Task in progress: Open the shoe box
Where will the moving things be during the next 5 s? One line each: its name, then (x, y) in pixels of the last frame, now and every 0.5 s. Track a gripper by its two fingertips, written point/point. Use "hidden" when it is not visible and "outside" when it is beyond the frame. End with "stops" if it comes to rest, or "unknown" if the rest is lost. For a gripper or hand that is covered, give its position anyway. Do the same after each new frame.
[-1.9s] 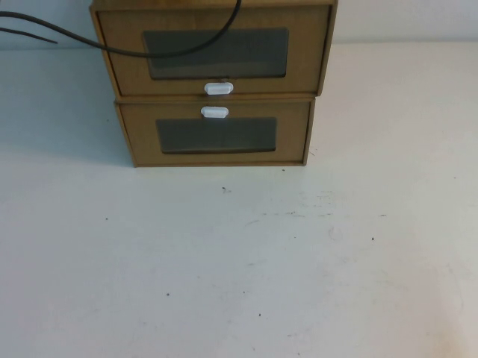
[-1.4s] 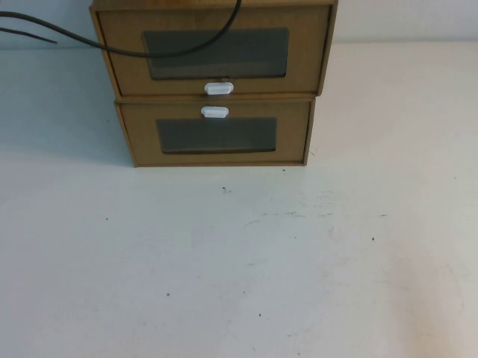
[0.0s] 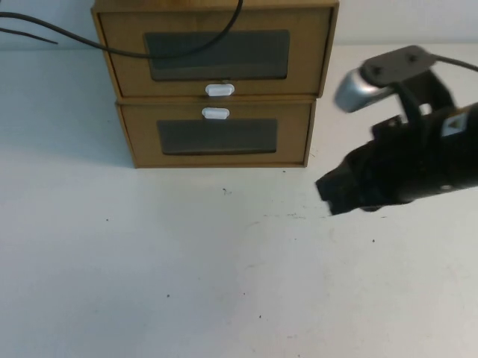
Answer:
brown cardboard shoe box drawer: (217, 53) (218, 56) (219, 60) (219, 60) (219, 61) (220, 61) stops
right gripper: (317, 183)/(324, 200) (275, 150)/(278, 169) (232, 117)/(232, 139) (228, 108)/(228, 130) (224, 98)/(224, 122) (222, 93)/(222, 116) (224, 91)/(223, 114) (225, 85)/(223, 109) (221, 88)/(221, 108) (221, 91)/(221, 106) (222, 93)/(222, 105)

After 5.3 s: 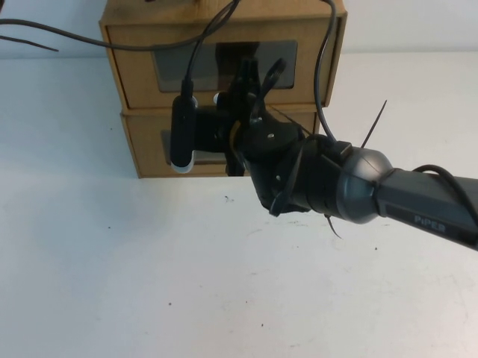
brown cardboard shoe box drawer: (224, 63) (229, 68) (232, 73) (241, 99) (245, 118) (243, 125) stops
right gripper: (223, 95)/(223, 105) (230, 101)/(230, 111) (235, 107)/(235, 118) (245, 156)/(244, 167) (247, 196)/(246, 207) (252, 217)/(248, 238) (277, 227)/(268, 270) (344, 182)/(346, 210) outside outside outside

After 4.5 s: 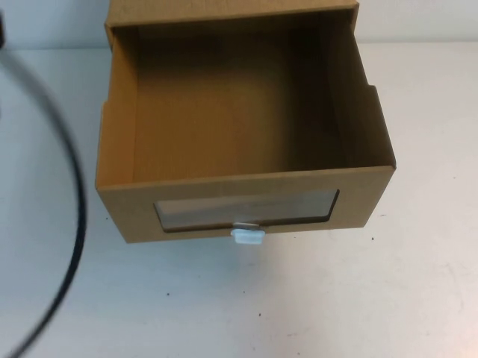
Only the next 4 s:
left gripper: outside outside (18, 307)/(29, 312) (28, 320)/(39, 324) (8, 316)/(13, 318) (0, 323)/(6, 324) (1, 331)/(9, 332) stops

